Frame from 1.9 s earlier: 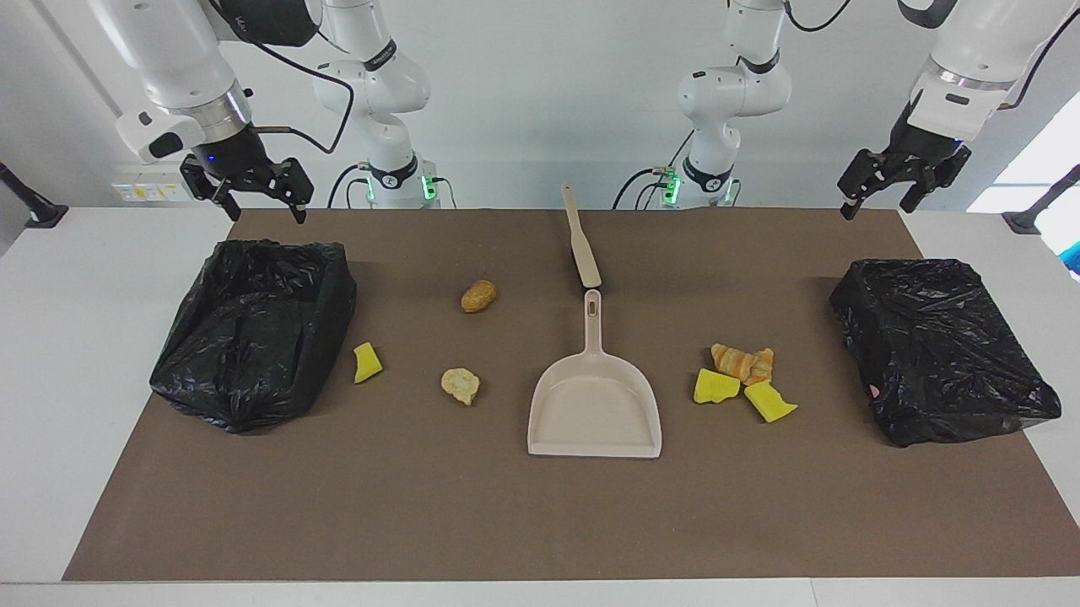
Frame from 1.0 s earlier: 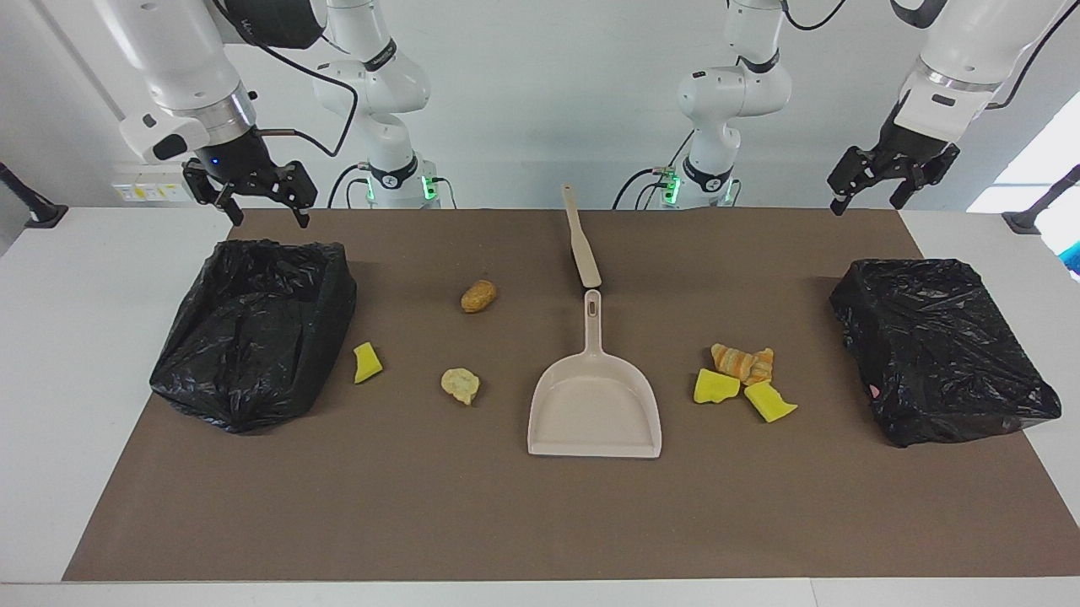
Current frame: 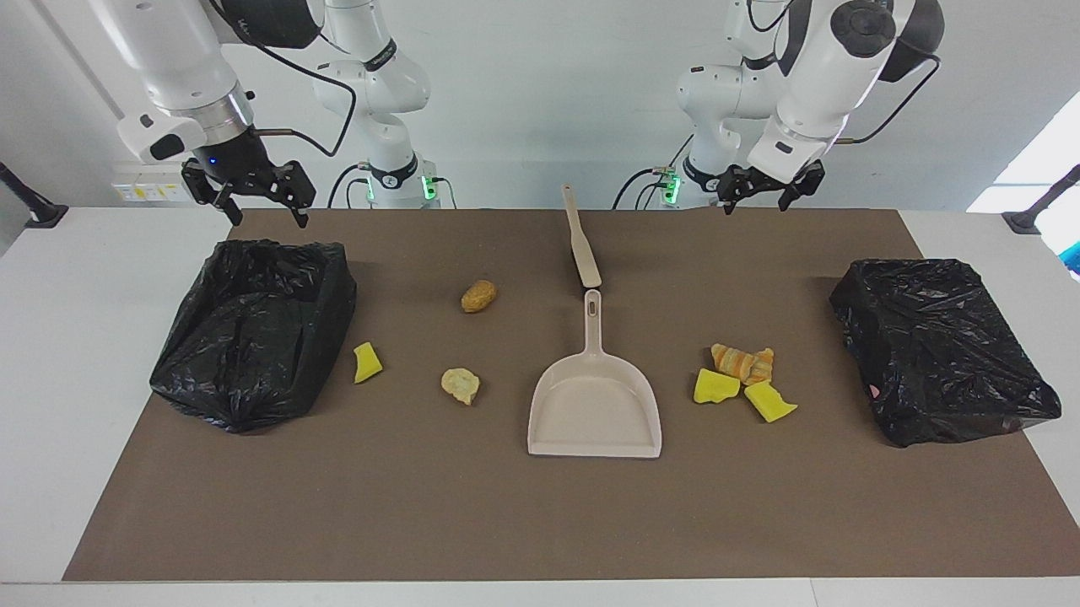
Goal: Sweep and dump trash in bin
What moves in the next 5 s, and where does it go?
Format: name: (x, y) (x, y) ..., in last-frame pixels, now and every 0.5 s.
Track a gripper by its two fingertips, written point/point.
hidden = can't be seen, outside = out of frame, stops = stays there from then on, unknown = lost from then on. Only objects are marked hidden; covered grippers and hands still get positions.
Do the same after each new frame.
beige hand brush: (582, 246) (582, 246) (582, 246) (582, 246) (582, 246) (582, 246) (595, 251) (634, 259) (706, 269) (782, 292) (819, 308)
robot's left gripper: (726, 211)/(777, 207) (647, 210)/(694, 206) (578, 215)/(620, 209) (554, 215)/(592, 209) (551, 218)/(589, 212) (561, 219)/(580, 217) (576, 217)/(586, 215) (615, 220)/(626, 218) (688, 224)/(700, 222) (763, 247)/(775, 246) (806, 271)/(817, 270)
robot's right gripper: (241, 221)/(302, 223) (263, 234)/(325, 234) (297, 253)/(356, 250) (341, 278)/(397, 270) (376, 298)/(431, 292) (383, 304)/(437, 298) (390, 303)/(445, 297) (413, 310)/(467, 305) (480, 324)/(532, 320) (551, 323)/(599, 323) (568, 323)/(610, 322)

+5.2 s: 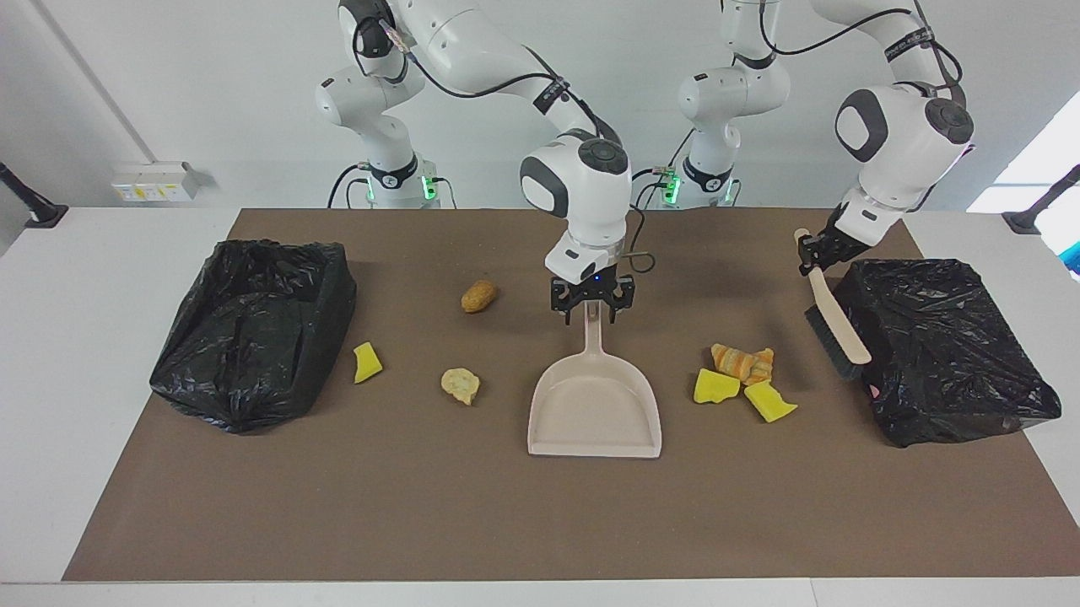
beige dustpan: (594, 398) (594, 398) (599, 398) (582, 394) (554, 382) (557, 358) (560, 337) stops
beige hand brush: (830, 314) (823, 315) (824, 315) (825, 323) (802, 333) (758, 334) (726, 330) (796, 347) (815, 361) (817, 387) (771, 383)
yellow sponge chunk: (715, 386) (715, 386) (715, 386) (715, 386) (715, 386) (706, 388) (680, 393) stops
yellow sponge chunk: (769, 401) (769, 401) (769, 401) (769, 401) (769, 401) (764, 401) (749, 402) (771, 405) (771, 405) (771, 405) (743, 401)
striped croissant piece: (729, 359) (729, 359) (729, 359) (729, 359) (729, 359) (716, 360) (680, 361) stops
striped croissant piece: (756, 366) (756, 366) (756, 366) (756, 366) (755, 366) (741, 367) (706, 366) stops
robot's left gripper: (805, 273)/(816, 272) (799, 276)/(810, 275) (798, 276)/(809, 275) (795, 289)/(805, 286) (770, 296)/(781, 293) (731, 296)/(742, 294) (693, 292)/(704, 290) (764, 308)/(775, 305) (792, 320)/(805, 318) (799, 338)/(813, 338) (753, 337)/(766, 337)
robot's right gripper: (569, 323)/(610, 322) (572, 327)/(605, 326) (581, 328)/(596, 328) (555, 319)/(571, 316) (495, 317)/(509, 309) (489, 310)/(498, 298) (491, 317)/(495, 304) (496, 324)/(497, 311) stops

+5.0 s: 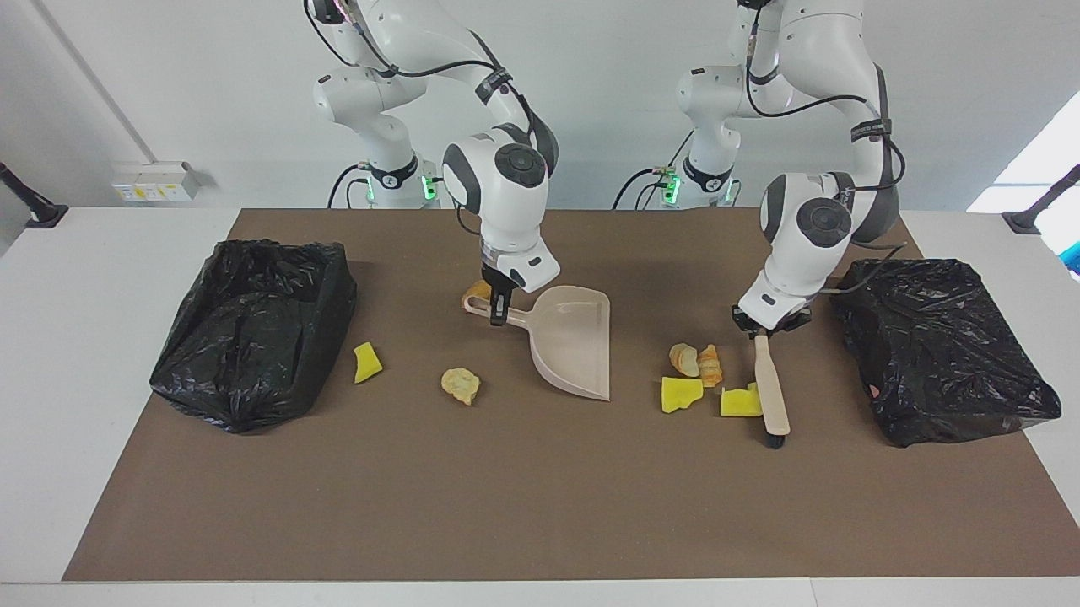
beige dustpan: (564, 336) (567, 337) (581, 339) (582, 339) (579, 341) (565, 340) (516, 326) (428, 312) (325, 304) (230, 295) (192, 286)
beige hand brush: (769, 383) (703, 362) (648, 342) (628, 334) (655, 322) (677, 298) (655, 278) (618, 269) (600, 266) stops
yellow sponge chunk: (680, 393) (639, 388) (584, 367) (576, 363) (574, 365) (561, 364) (511, 352) (419, 341) (312, 333) (210, 322) (178, 313)
yellow sponge chunk: (742, 401) (678, 383) (617, 361) (604, 357) (608, 358) (599, 356) (551, 343) (462, 332) (358, 324) (260, 317) (232, 316)
striped croissant piece: (683, 359) (656, 351) (599, 330) (584, 329) (581, 330) (568, 328) (519, 314) (431, 299) (329, 290) (234, 280) (214, 280)
striped croissant piece: (709, 366) (681, 351) (621, 334) (604, 327) (603, 331) (591, 328) (545, 312) (461, 298) (364, 291) (272, 287) (241, 285)
robot's left gripper: (751, 336)/(764, 336) (685, 318)/(697, 318) (633, 300)/(645, 300) (613, 291)/(624, 291) (636, 281)/(648, 281) (663, 249)/(675, 248) (643, 237)/(654, 237) (593, 229)/(604, 228) (583, 232)/(594, 231) (582, 235)/(592, 234) (575, 237)/(610, 235)
robot's right gripper: (497, 325)/(498, 312) (499, 327)/(501, 315) (509, 331)/(511, 319) (511, 332)/(512, 319) (508, 334)/(510, 321) (499, 331)/(501, 318) (442, 317)/(444, 303) (338, 296)/(344, 281) (231, 287)/(239, 272) (122, 265)/(133, 251) (80, 247)/(91, 232)

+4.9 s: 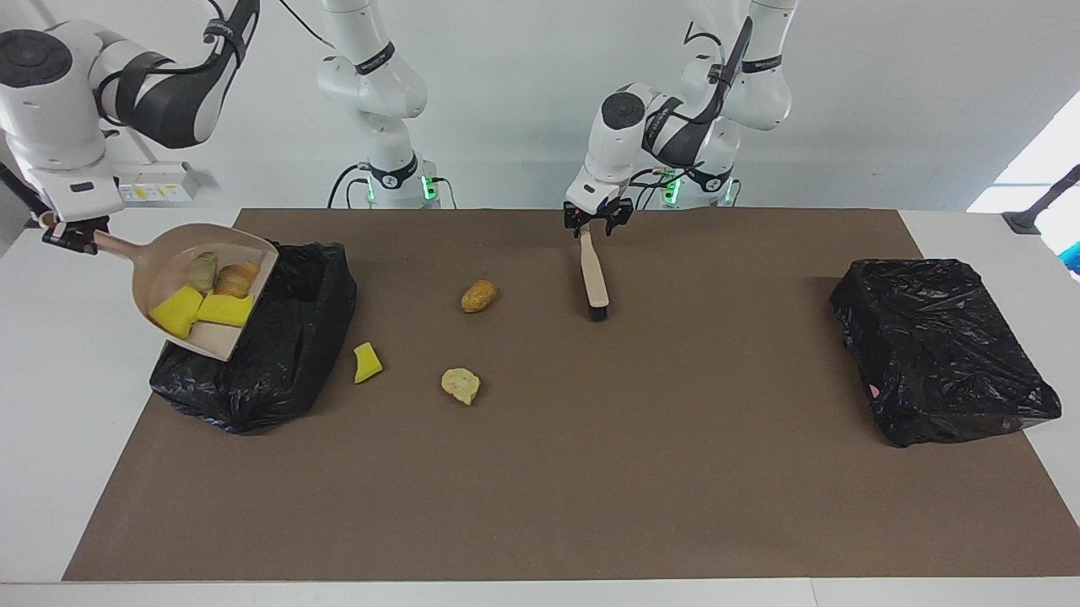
beige dustpan: (194, 285) (187, 288) (189, 278) (179, 260) (182, 257) (178, 252) (188, 259) (224, 252) (264, 269) (314, 296) (388, 320)
yellow sponge chunk: (175, 310) (186, 320) (201, 317) (198, 302) (207, 297) (225, 300) (248, 306) (267, 297) hidden hidden (268, 297)
yellow sponge chunk: (224, 309) (255, 337) stops
striped croissant piece: (202, 271) (248, 305) (277, 319) (277, 319) (277, 319) (277, 319) (277, 319) (277, 319) hidden hidden (277, 319)
striped croissant piece: (235, 282) (259, 295) (310, 300) (310, 300) (310, 300) (310, 300) (310, 300) (310, 300) hidden hidden hidden
robot's left gripper: (576, 236)/(603, 234) (592, 253)/(631, 247) (647, 272)/(685, 265) (699, 267)/(739, 263) (749, 258)/(790, 255) (786, 252)/(831, 248) (832, 260)/(882, 254) (805, 265)/(858, 263) (848, 243)/(903, 238) (845, 197)/(902, 193) (845, 197)/(902, 193)
robot's right gripper: (89, 250)/(99, 236) (82, 242)/(93, 227) (88, 227)/(100, 213) (82, 202)/(92, 187) (91, 199)/(100, 185) (82, 187)/(91, 173) (99, 200)/(108, 186) (115, 195)/(126, 182) (167, 209)/(182, 199) (255, 220)/(274, 213) (359, 239)/(378, 234)

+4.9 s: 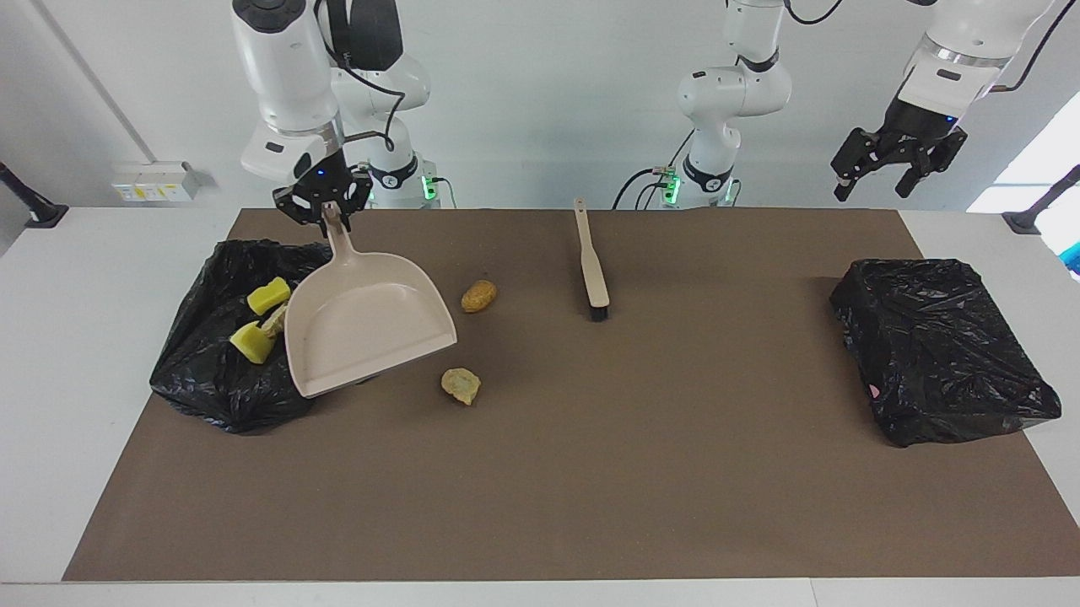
beige dustpan: (363, 314) (462, 338) (528, 375) (572, 401) (590, 414) (599, 422) stops
robot's right gripper: (329, 234)/(348, 229) (437, 260)/(454, 257) (526, 297)/(543, 297) (573, 336)/(589, 336) (579, 347)/(606, 346) (563, 326)/(613, 325) (551, 247)/(598, 245) (547, 213)/(589, 211) (565, 224)/(606, 222) (573, 233)/(600, 232) (580, 233)/(591, 232)

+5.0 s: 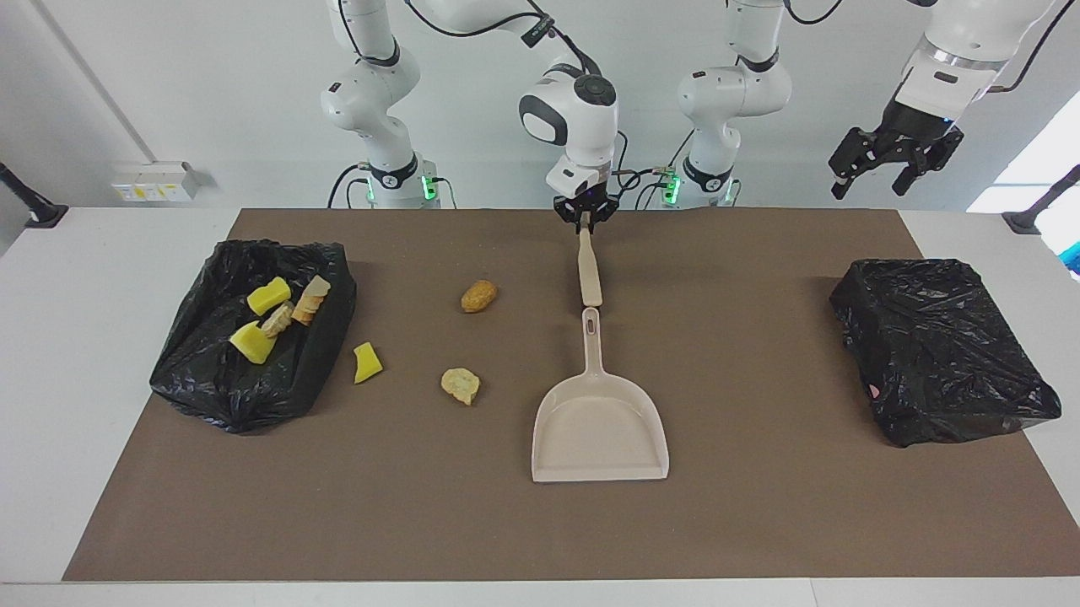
beige dustpan: (599, 422) (599, 422) (599, 422) (599, 422) (599, 422) (599, 422) (599, 422) (598, 423) (615, 424) (650, 394) (645, 342)
beige hand brush: (589, 265) (549, 263) (471, 272) (407, 297) (348, 321) (392, 330) (432, 336) (440, 336) (421, 337) (423, 340) (453, 350)
small yellow sponge wedge: (366, 363) (366, 363) (366, 363) (366, 363) (368, 362) (406, 362) (442, 361) (462, 360) (461, 359) (461, 359) (474, 359)
pale bread piece: (461, 386) (461, 386) (461, 386) (461, 386) (461, 386) (461, 386) (466, 386) (483, 386) stops
robot's left gripper: (841, 195)/(898, 191) (812, 217)/(870, 216) (724, 273)/(780, 273) (643, 299)/(694, 302) (593, 335)/(641, 335) (571, 338)/(618, 339) (572, 341)/(609, 342) (585, 342)/(601, 343) (633, 338)/(649, 344) (702, 320)/(716, 331) (719, 299)/(727, 312)
robot's right gripper: (580, 232)/(591, 232) (549, 223)/(561, 224) (467, 227)/(481, 228) (375, 252)/(388, 253) (350, 274)/(363, 275) (362, 298)/(375, 299) (427, 293)/(440, 291) (430, 289)/(443, 287) (412, 292)/(424, 290) (415, 296)/(427, 295) (435, 309)/(447, 306)

